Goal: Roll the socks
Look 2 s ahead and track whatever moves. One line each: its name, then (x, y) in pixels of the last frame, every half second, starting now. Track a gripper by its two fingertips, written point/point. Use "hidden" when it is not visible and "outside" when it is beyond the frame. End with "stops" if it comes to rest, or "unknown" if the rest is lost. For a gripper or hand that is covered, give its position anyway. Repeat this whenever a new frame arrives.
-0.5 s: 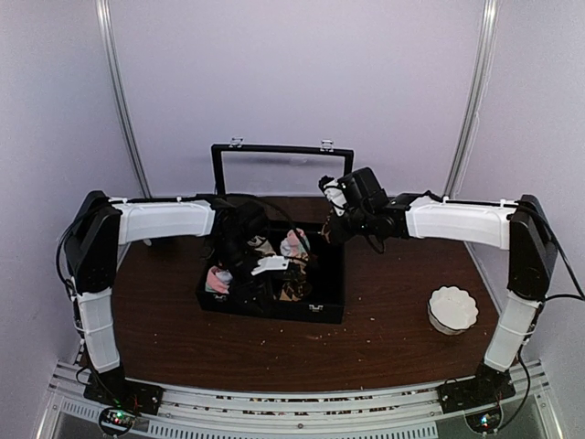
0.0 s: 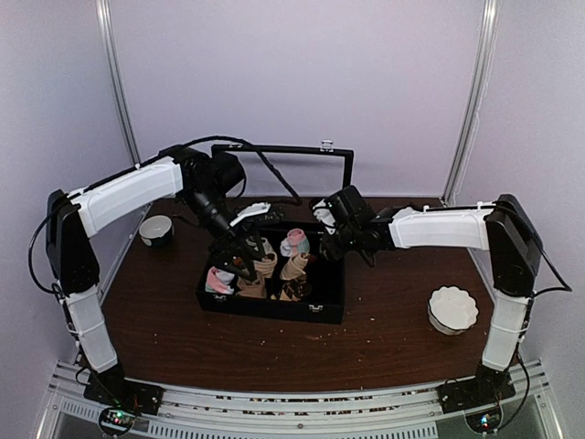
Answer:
left gripper: (251, 278)/(263, 257) (230, 277)/(240, 259) (195, 262)/(211, 256) (170, 264)/(183, 252) (158, 276)/(165, 264)
right gripper: (322, 251)/(329, 260) (317, 250)/(326, 260) (325, 239)/(337, 251) (420, 257)/(429, 267) (457, 264)/(463, 273)

